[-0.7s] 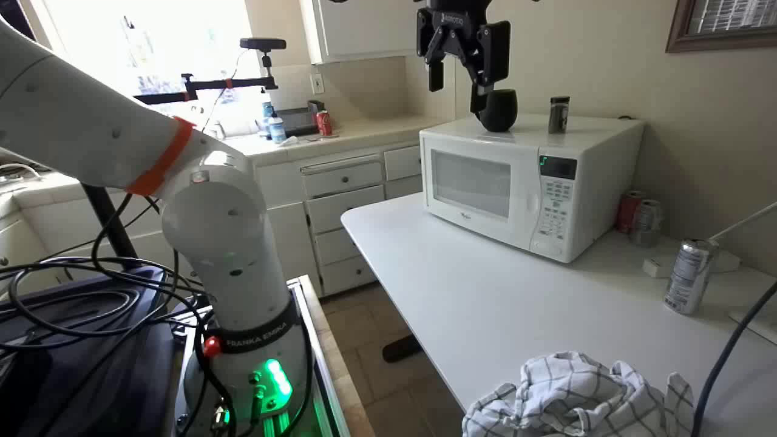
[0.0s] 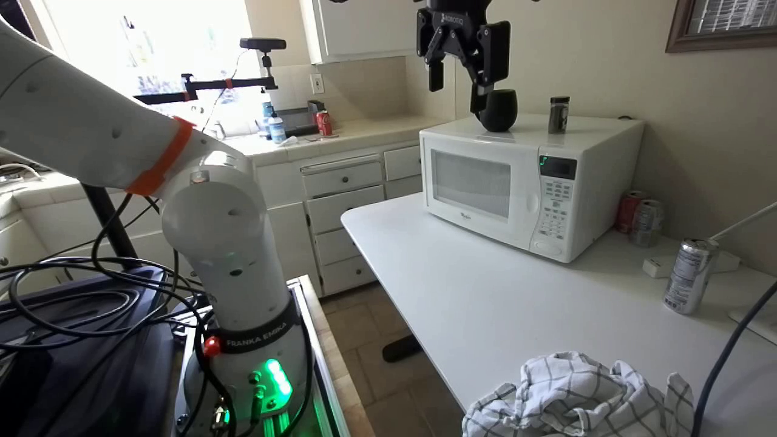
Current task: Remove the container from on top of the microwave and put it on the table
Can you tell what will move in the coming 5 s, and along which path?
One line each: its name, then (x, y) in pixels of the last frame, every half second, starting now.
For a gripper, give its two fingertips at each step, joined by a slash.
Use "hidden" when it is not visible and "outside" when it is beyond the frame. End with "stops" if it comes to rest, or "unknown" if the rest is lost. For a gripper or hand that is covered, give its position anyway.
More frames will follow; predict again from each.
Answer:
small spice jar with black lid: (559, 115) (559, 115) (559, 115) (559, 115) (559, 115) (559, 115) (559, 115) (559, 115) (560, 115) (555, 99) (566, 131)
gripper: (479, 112)/(439, 93) (512, 64)/(467, 59) (551, 40)/(505, 48) (573, 56)/(530, 66) (568, 66)/(527, 74) (569, 67)/(528, 75) (579, 86)/(540, 94) (578, 100)/(542, 105) (572, 109)/(553, 111) (569, 95)/(549, 95) (585, 88)/(563, 87)

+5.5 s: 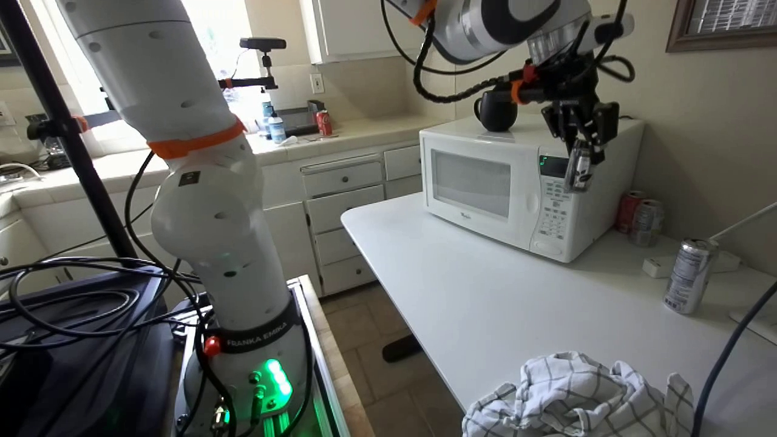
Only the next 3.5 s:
small spice jar with black lid: (579, 168) (571, 198) (569, 229) (610, 265) (651, 300) (673, 319) stops
gripper: (599, 164)/(578, 161) (575, 226)/(561, 216) (580, 225)/(565, 214) (620, 291)/(604, 274) (677, 329)/(661, 310) (689, 326)/(672, 307) (692, 322)/(668, 298) (675, 287)/(638, 257)

